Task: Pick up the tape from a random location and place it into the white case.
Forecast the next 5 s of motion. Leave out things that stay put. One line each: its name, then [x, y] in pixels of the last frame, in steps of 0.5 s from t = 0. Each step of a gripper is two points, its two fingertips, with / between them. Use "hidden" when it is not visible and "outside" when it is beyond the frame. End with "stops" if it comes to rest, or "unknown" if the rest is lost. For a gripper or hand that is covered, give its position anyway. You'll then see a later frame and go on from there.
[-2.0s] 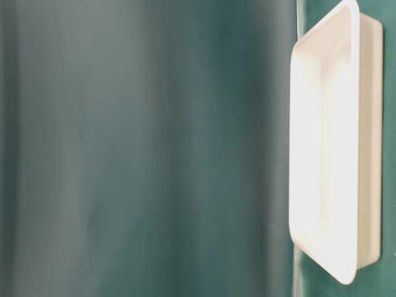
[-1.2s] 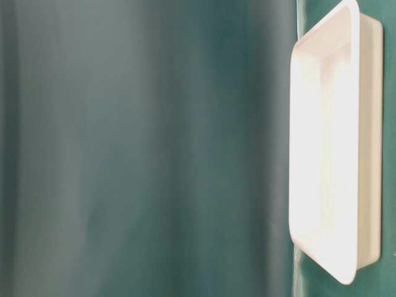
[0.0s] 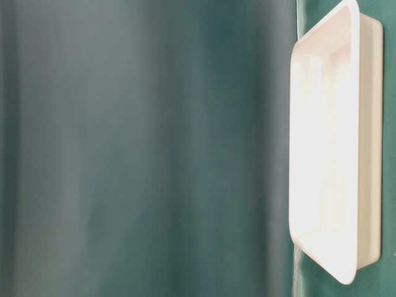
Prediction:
left gripper: outside outside outside outside [51, 173]/[40, 171] [4, 36]/[1, 34] outside outside outside outside outside

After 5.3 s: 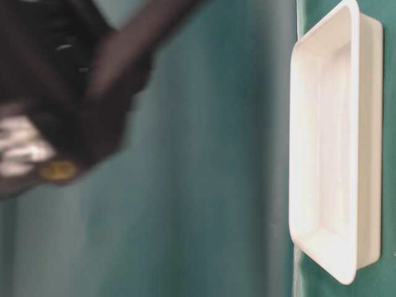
blue tape roll: hidden hidden hidden hidden hidden hidden hidden hidden [166, 4] [51, 4] [66, 14]

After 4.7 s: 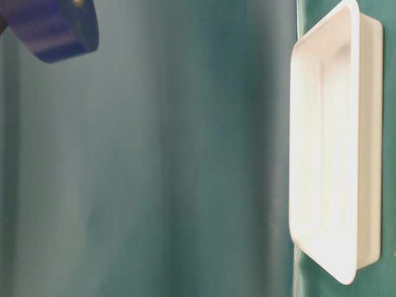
blue tape roll: [49, 5] [79, 21] [110, 37] [140, 76] [171, 119] [186, 141] [187, 141] [187, 141] [208, 144] [281, 140] [315, 148]
left gripper: outside outside [126, 26]/[123, 19] [151, 64]/[148, 59] [180, 108]/[178, 105] [196, 131]/[193, 129] [196, 131]/[193, 129] [196, 131]/[194, 129] [219, 135]/[217, 133] [296, 131]/[293, 129] [332, 139]/[329, 136]

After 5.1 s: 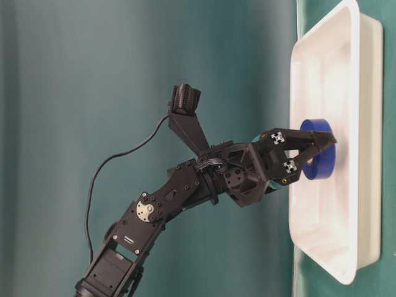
blue tape roll: [318, 149] [331, 151] stops
left gripper: [335, 140]/[333, 137] [341, 140]/[331, 146] [251, 148]/[246, 147] [190, 156]/[185, 152] [180, 142]/[174, 135] [158, 169]/[151, 160] outside outside outside outside outside

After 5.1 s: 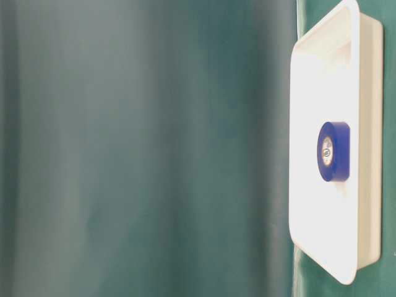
right gripper: outside outside outside [133, 147]/[144, 54] [186, 240]/[166, 273] [285, 198]/[234, 244] [365, 161]/[290, 217] [366, 160]/[291, 216] [390, 158]/[336, 216] outside outside

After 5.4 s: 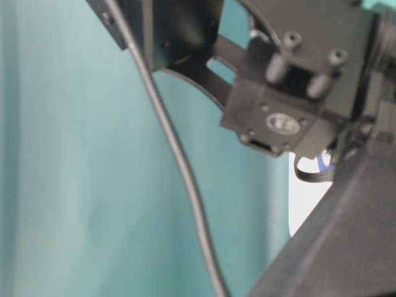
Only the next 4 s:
white tape roll: hidden hidden hidden hidden [274, 137] [50, 94] [43, 84] stops
right gripper: outside outside outside outside [300, 155]/[277, 186] [93, 117]/[91, 150] [86, 110]/[84, 143] stops

